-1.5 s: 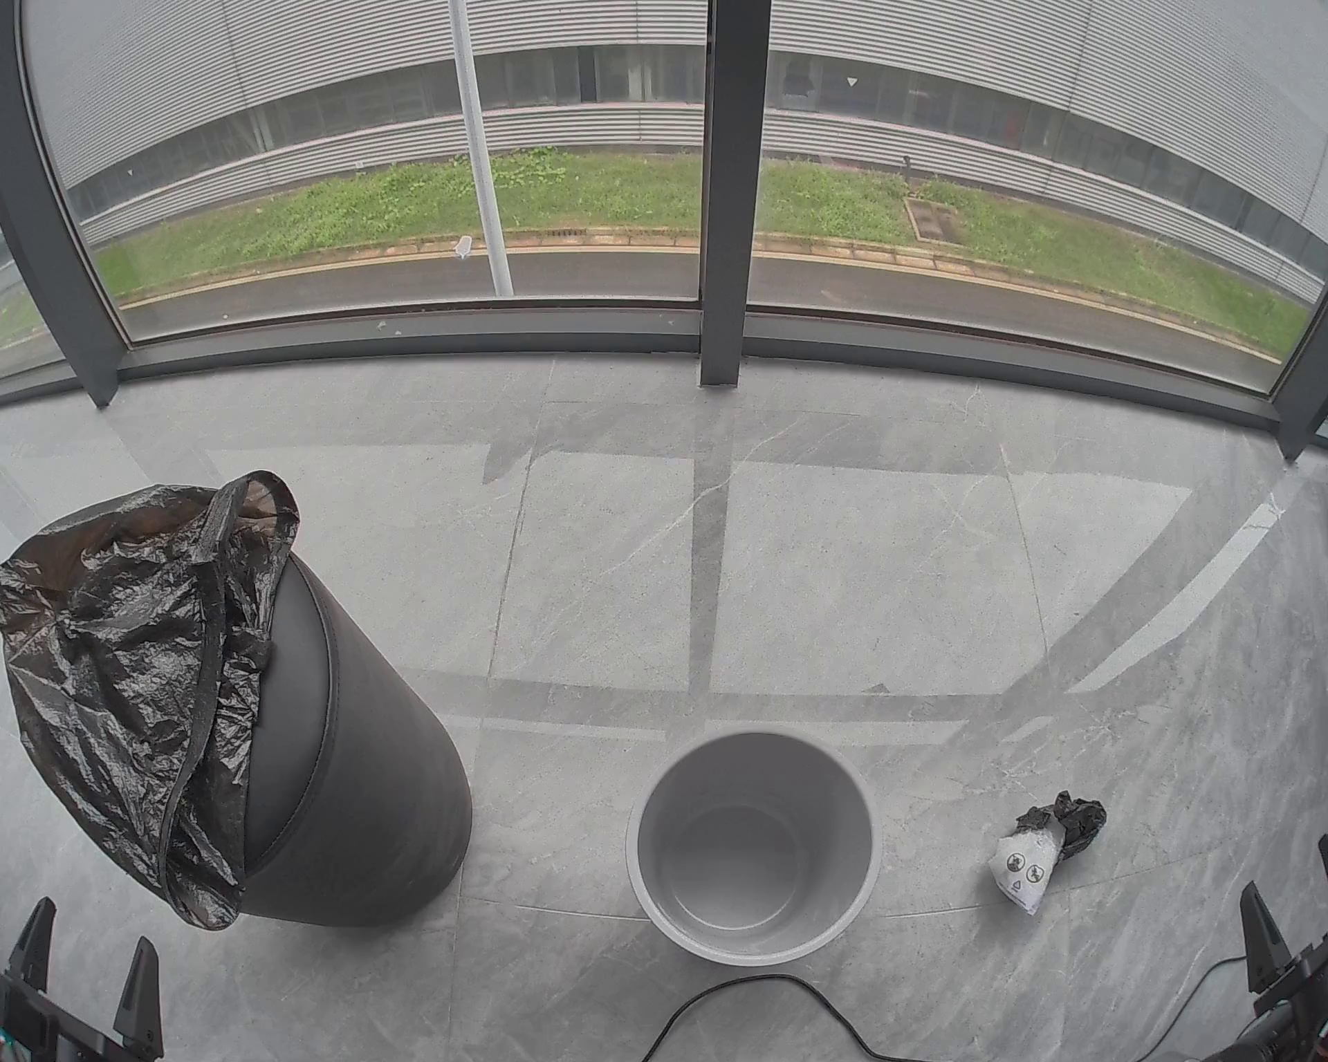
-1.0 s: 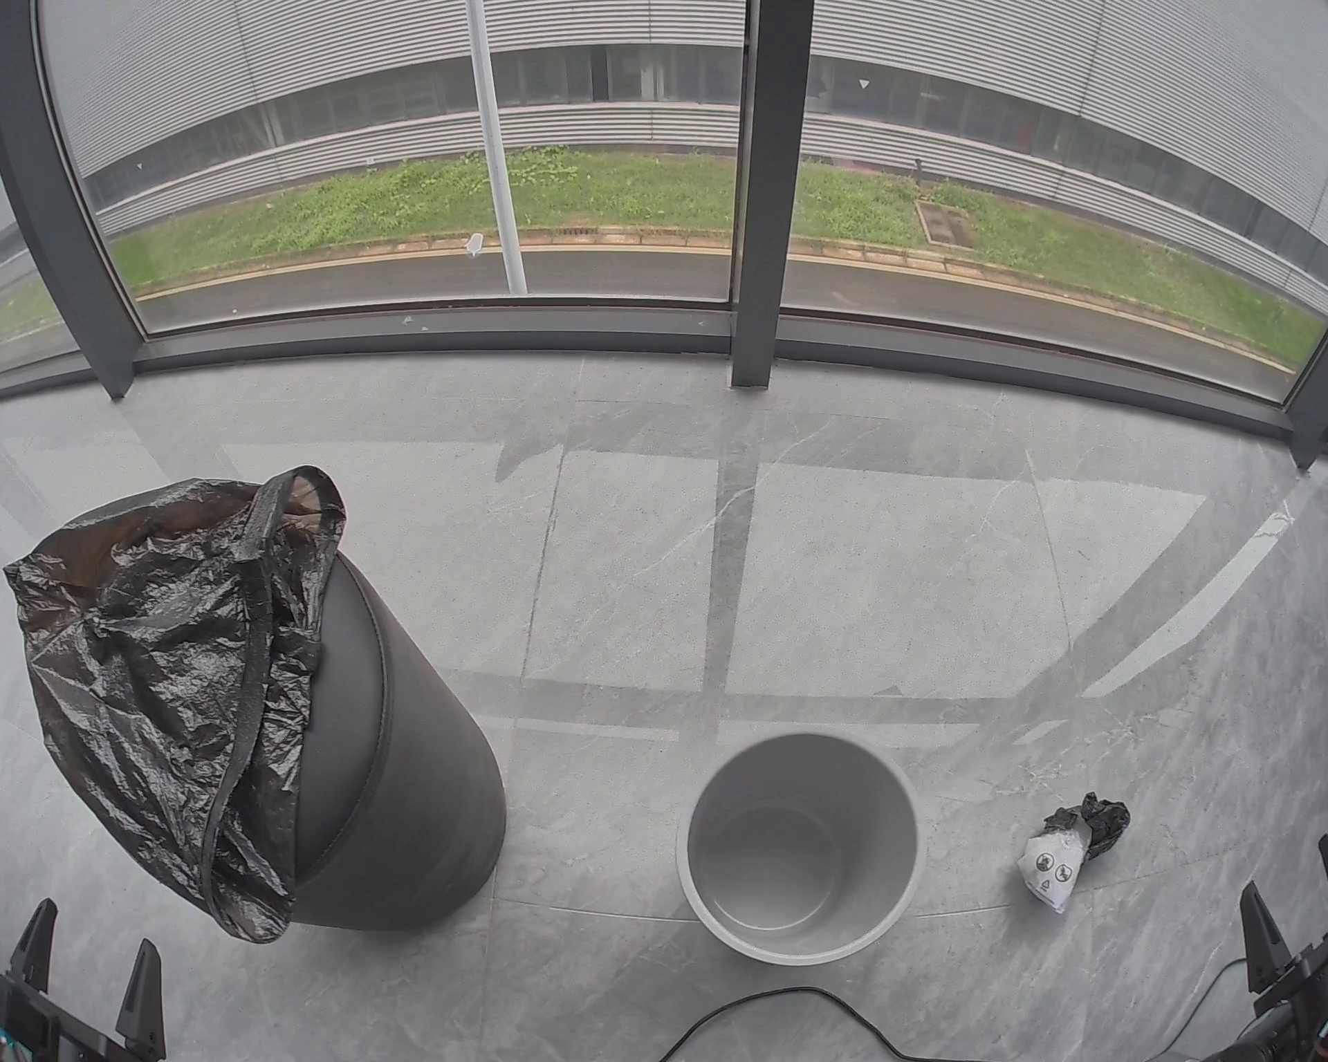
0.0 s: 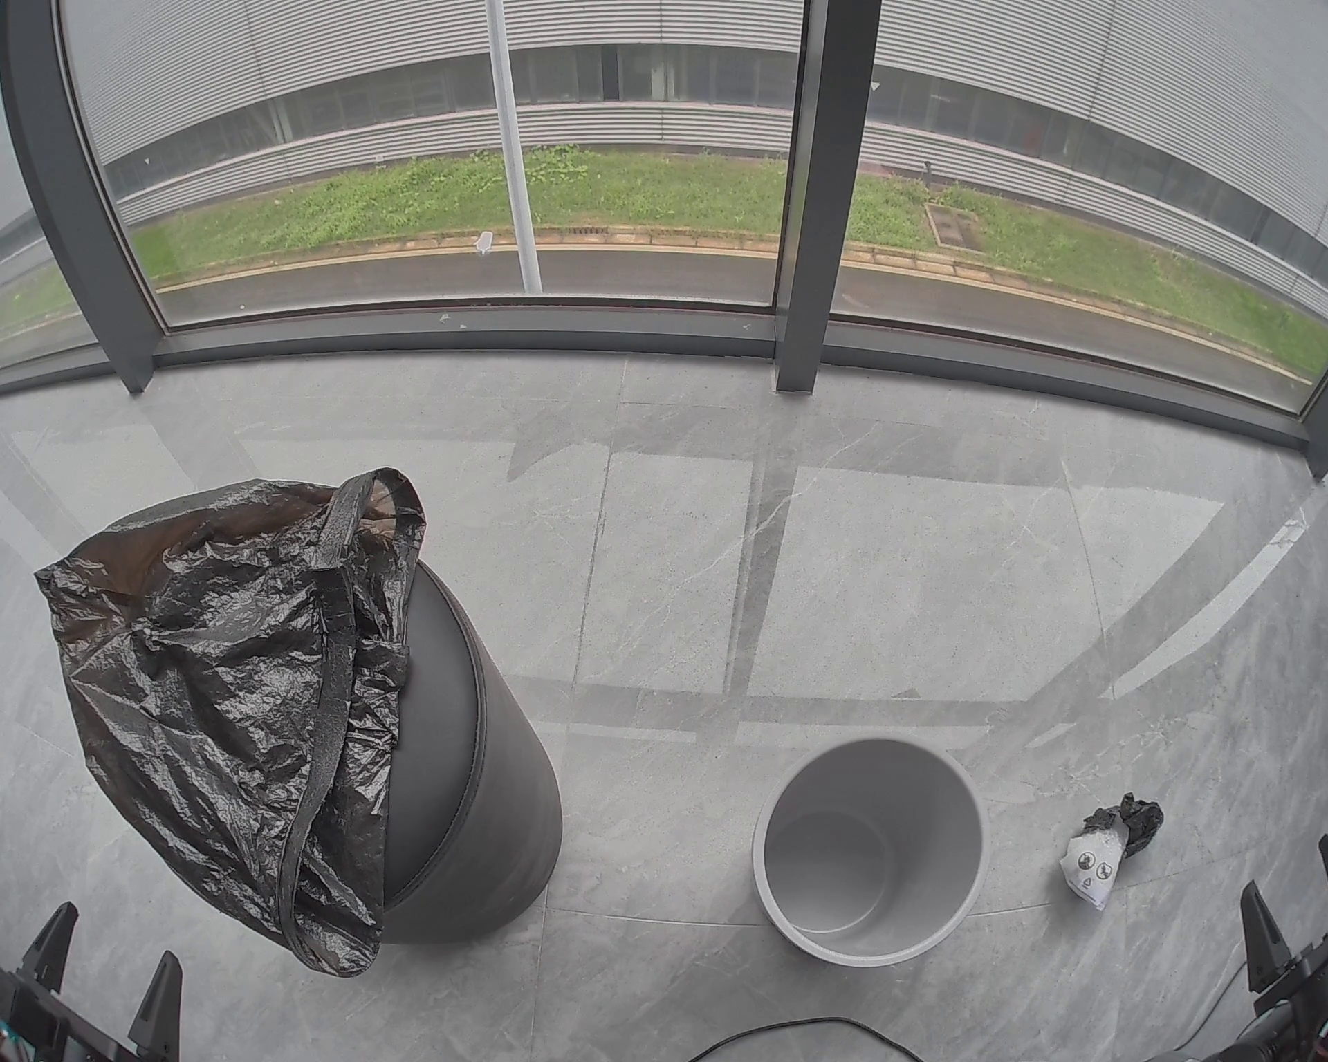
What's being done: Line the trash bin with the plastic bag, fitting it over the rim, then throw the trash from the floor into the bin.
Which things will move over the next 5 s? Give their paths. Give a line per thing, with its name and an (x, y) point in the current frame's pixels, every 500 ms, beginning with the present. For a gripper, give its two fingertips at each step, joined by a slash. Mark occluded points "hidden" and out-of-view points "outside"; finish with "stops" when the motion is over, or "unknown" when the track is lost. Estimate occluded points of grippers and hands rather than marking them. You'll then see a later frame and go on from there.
robot's left gripper: (76, 908)/(170, 956) (2, 786)/(68, 813) (165, 887)/(235, 853) (259, 906)/(359, 869) (278, 874)/(384, 842) (268, 849)/(373, 813) (237, 884)/(349, 880) (238, 919)/(346, 900) (264, 960)/(358, 909) (281, 959)/(366, 895) (324, 923)/(337, 913)

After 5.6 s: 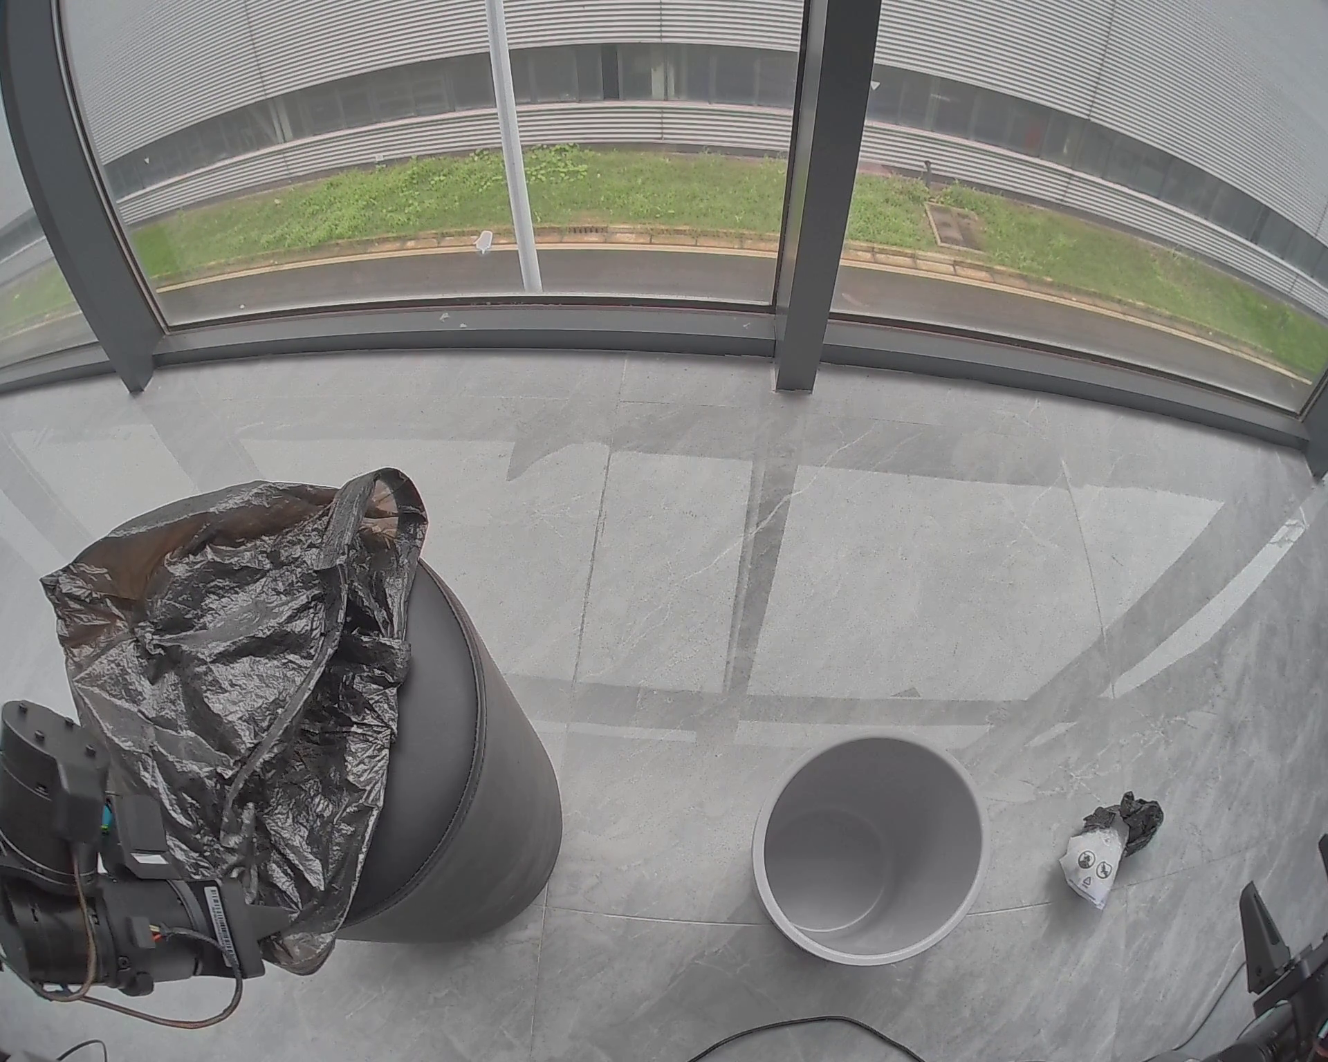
black plastic bag: (241, 689) (239, 657) (239, 641) (290, 605) (342, 568) (350, 552) (328, 548) (305, 541) (295, 543) (286, 553) (285, 584)
robot's left gripper: (284, 918)/(288, 917) (208, 817)/(213, 819) (189, 763)/(194, 766) (193, 558)/(199, 560) (281, 526)/(287, 529) (138, 556)/(142, 558) (111, 532)/(116, 533) (85, 530)/(89, 532) (69, 524)/(73, 526) (73, 542)/(77, 543) (70, 625)/(73, 628)
robot's right gripper: (1261, 882)/outside (1274, 862)/outside (1324, 597)/outside (993, 399)/(1080, 363) (704, 509)/(814, 444) (627, 591)/(741, 502) (561, 691)/(666, 588) (529, 625)/(630, 548) (521, 619)/(619, 548) (500, 610)/(595, 539) (532, 571)/(544, 561)

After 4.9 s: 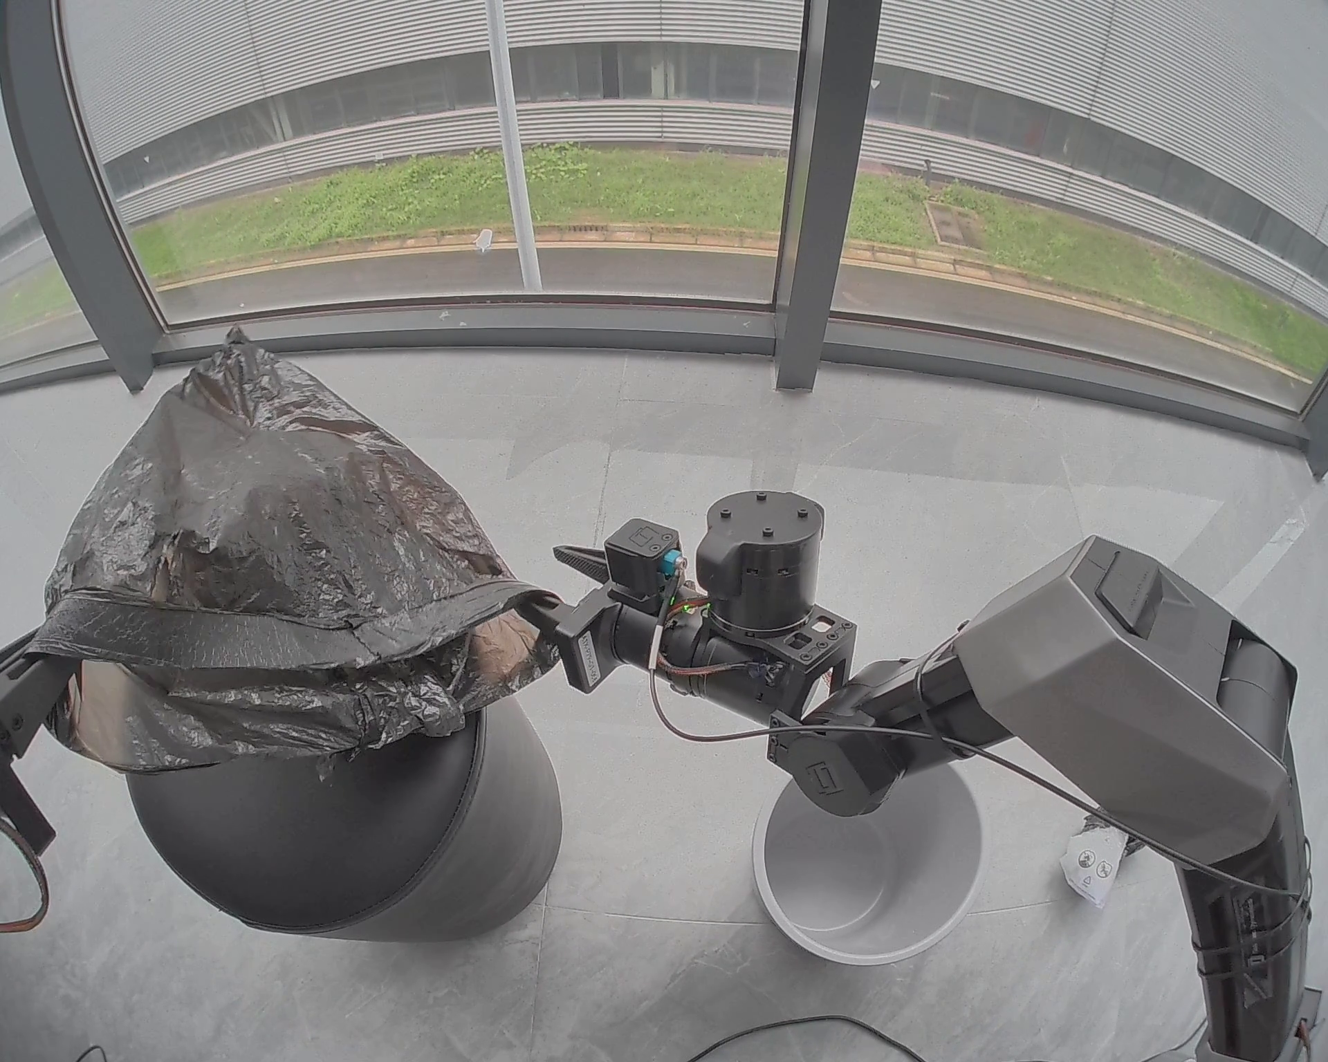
black plastic bag: (276, 575) (324, 622) (504, 725) (626, 770) (651, 790) (639, 793) (686, 827) (755, 794) (827, 739) (788, 791) (774, 750)
crumpled white and black trash: (1106, 848) (1106, 848) (1107, 848) (1097, 852) (1070, 863) (1061, 847) (1054, 791) (1050, 768) stops
robot's left gripper: (78, 620)/(81, 623) (86, 647)/(90, 651) (270, 688)/(273, 690) (424, 717)/(425, 716) (478, 792)/(480, 791) (493, 874)/(495, 874) (516, 887)/(518, 887) (627, 793)/(630, 792) (730, 747)/(732, 745) (685, 822)/(687, 820) (674, 792)/(676, 789)
robot's right gripper: (516, 577)/(557, 545) (587, 642)/(591, 638) (758, 719)/(761, 714) (890, 775)/(892, 771) (876, 757)/(879, 753) (820, 721)/(823, 717) (885, 755)/(888, 750) (927, 731)/(930, 727) (908, 734)/(911, 733) (809, 674)/(812, 675) (806, 638)/(810, 640)

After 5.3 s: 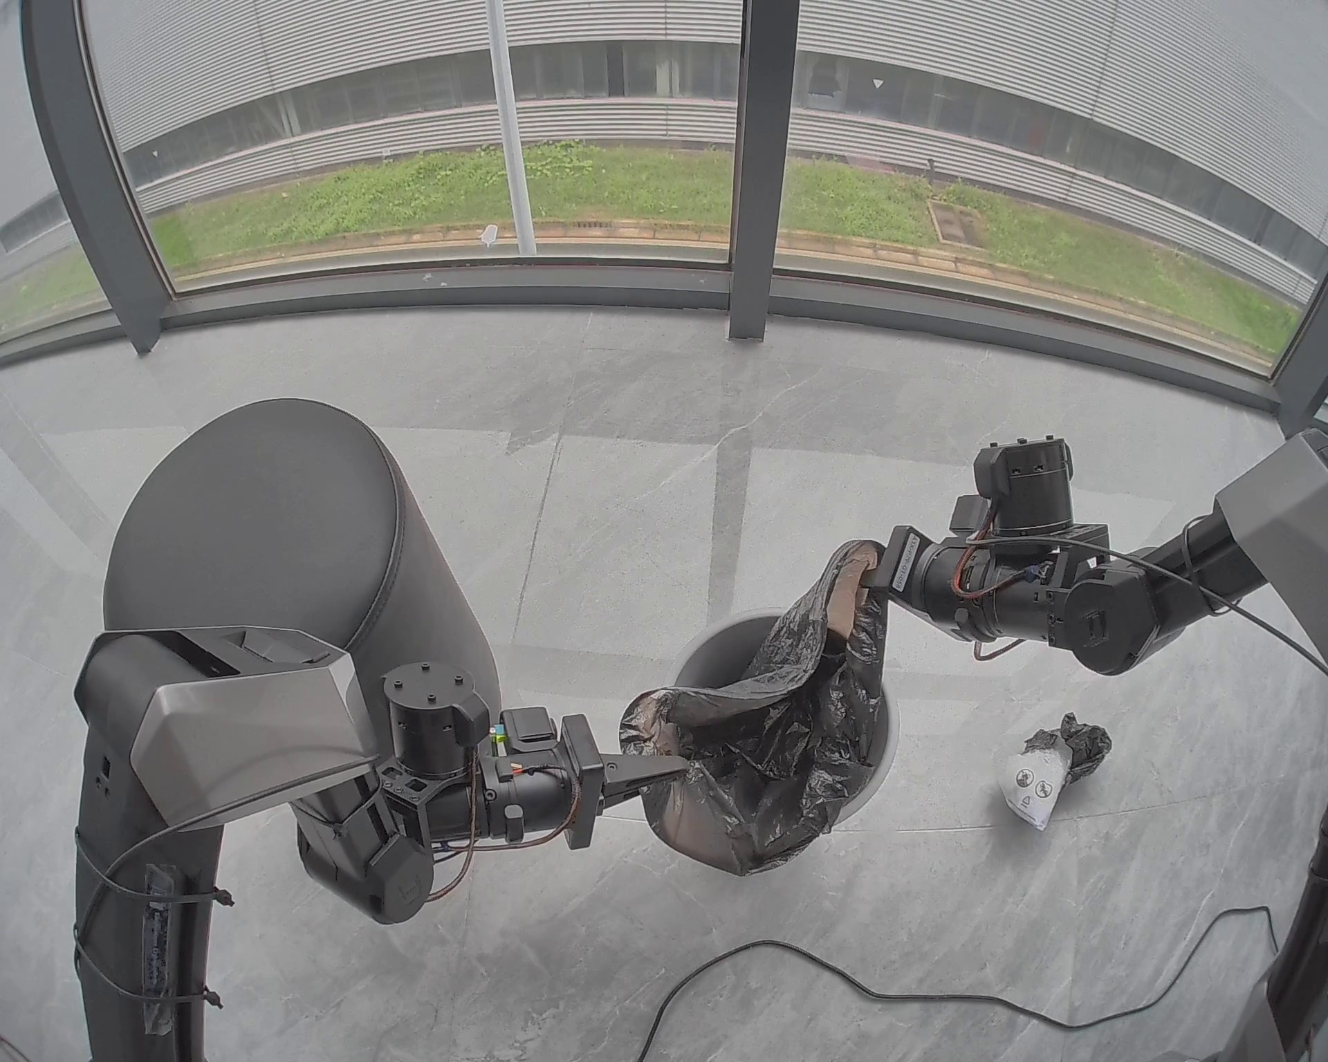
robot's left gripper: (684, 766)/(685, 763) (688, 742)/(689, 739) (672, 732)/(673, 729) (702, 715)/(703, 712) (700, 723)/(701, 720) (687, 723)/(689, 721) (689, 721)/(690, 718) (706, 700)/(707, 697) (714, 675)/(716, 673) (715, 682)/(716, 680) (693, 693)/(694, 691)
robot's right gripper: (865, 571)/(869, 573) (843, 665)/(847, 666) (905, 648)/(908, 648) (925, 648)/(928, 647) (909, 660)/(911, 658) (886, 660)/(888, 658) (900, 665)/(907, 659) (913, 681)/(971, 639) (873, 701)/(929, 637) (822, 656)/(879, 587) (809, 588)/(872, 533)

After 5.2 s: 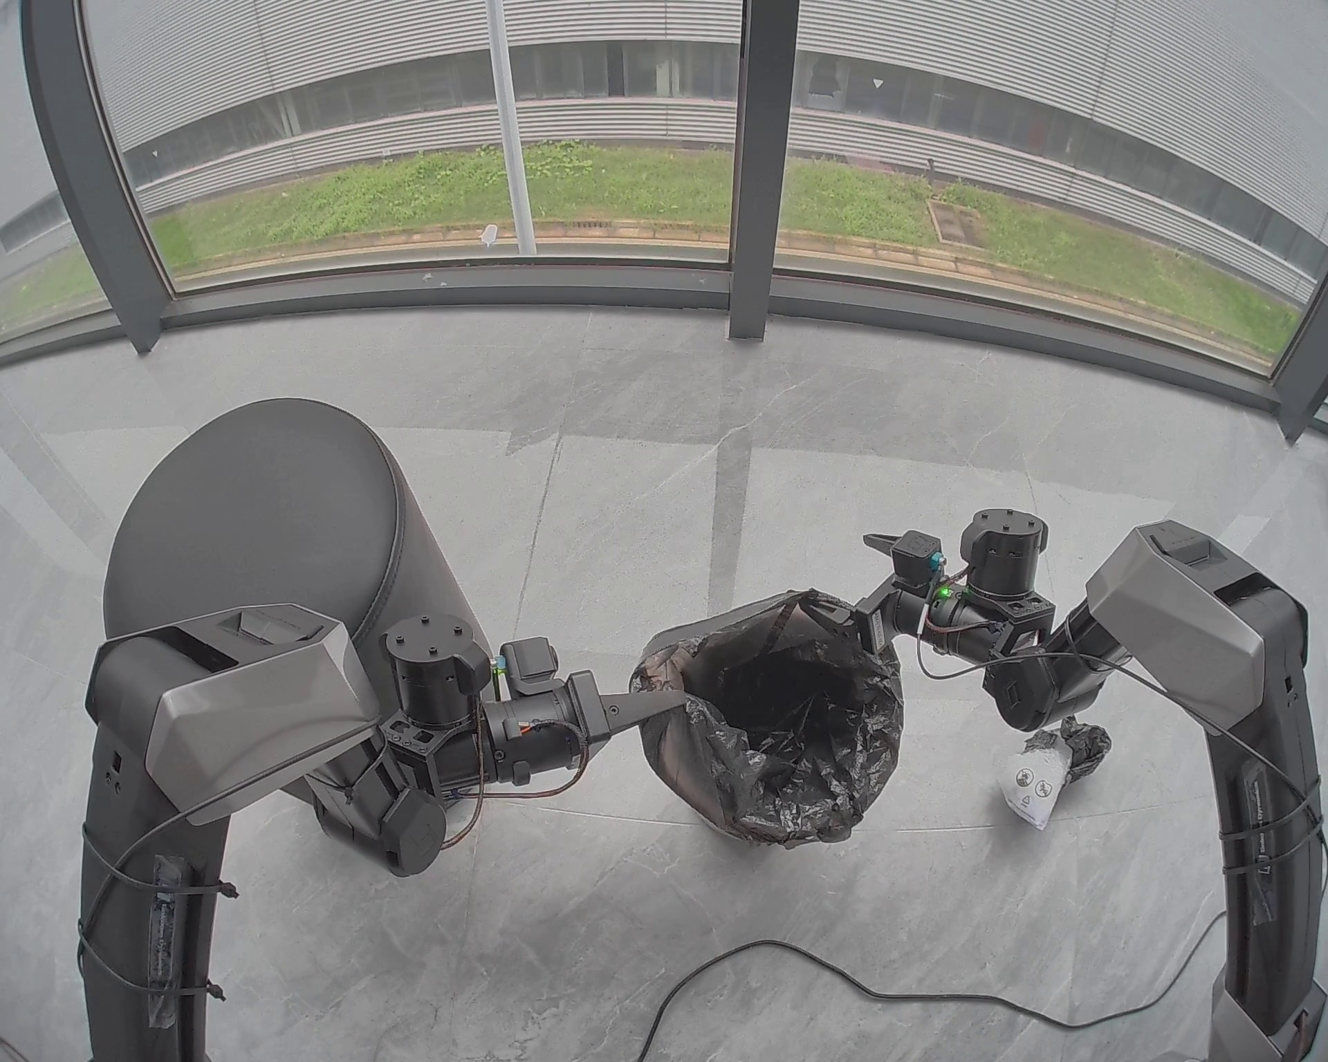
robot's left gripper: (680, 696)/(682, 694) (644, 701)/(678, 667) (617, 698)/(656, 662) (601, 685)/(640, 646) (593, 651)/(634, 609) (567, 623)/(605, 580) (547, 650)/(583, 610) (542, 672)/(579, 633) (513, 684)/(548, 643) (494, 691)/(526, 652) (484, 701)/(515, 663)
robot's right gripper: (804, 590)/(867, 535) (797, 580)/(860, 526) (796, 589)/(858, 535) (828, 620)/(890, 564) (824, 622)/(887, 569) (813, 589)/(878, 545) (812, 589)/(879, 548) (805, 612)/(872, 570) (792, 580)/(861, 541) (784, 542)/(855, 504) (974, 629)/(1037, 600)

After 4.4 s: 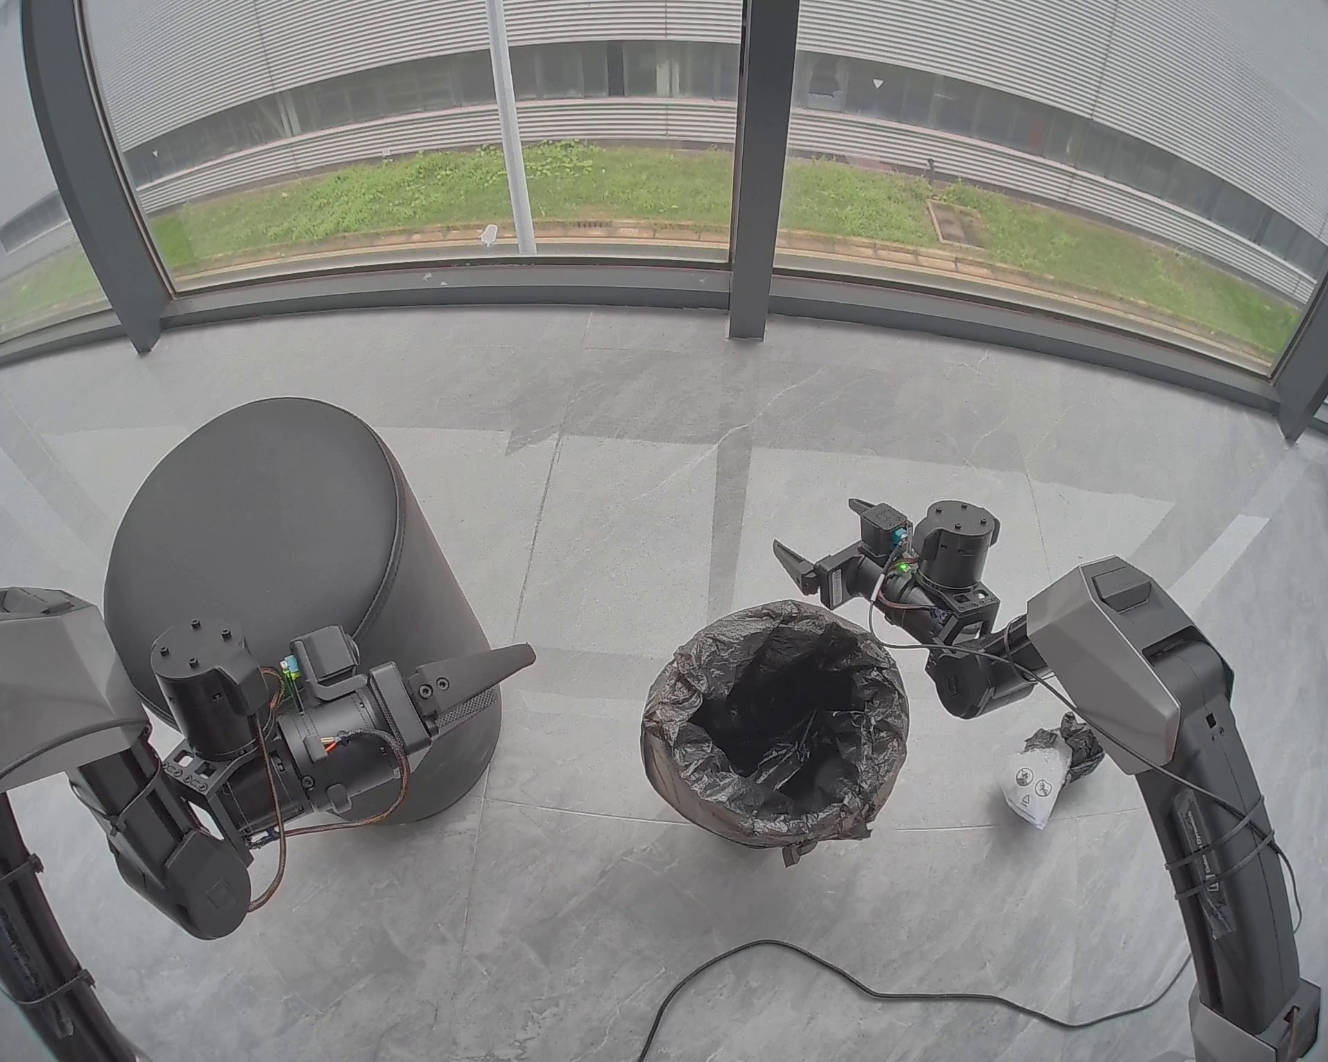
black plastic bag: (774, 724) (774, 724) (774, 724) (772, 701) (768, 660) stops
crumpled white and black trash: (1050, 768) (1050, 768) (1050, 768) (1048, 749) (1044, 718) (1035, 726) (1023, 757) (998, 697) (996, 703) (1005, 686) (1010, 676)
robot's left gripper: (496, 692)/(528, 653) (485, 691)/(516, 652) (490, 742)/(521, 709) (501, 798)/(525, 756) (519, 802)/(547, 762) (505, 796)/(538, 750) (494, 802)/(531, 752) (497, 807)/(539, 762) stops
robot's right gripper: (781, 536)/(852, 499) (921, 615)/(985, 584) (1056, 692)/(1113, 657) (1062, 694)/(1118, 659) (1058, 663)/(1113, 629) (1034, 725)/(1086, 693) (1003, 805)/(1054, 773) (1014, 735)/(1018, 733) (1005, 792)/(1007, 790) (1003, 701)/(1045, 678) (999, 644)/(1051, 615)

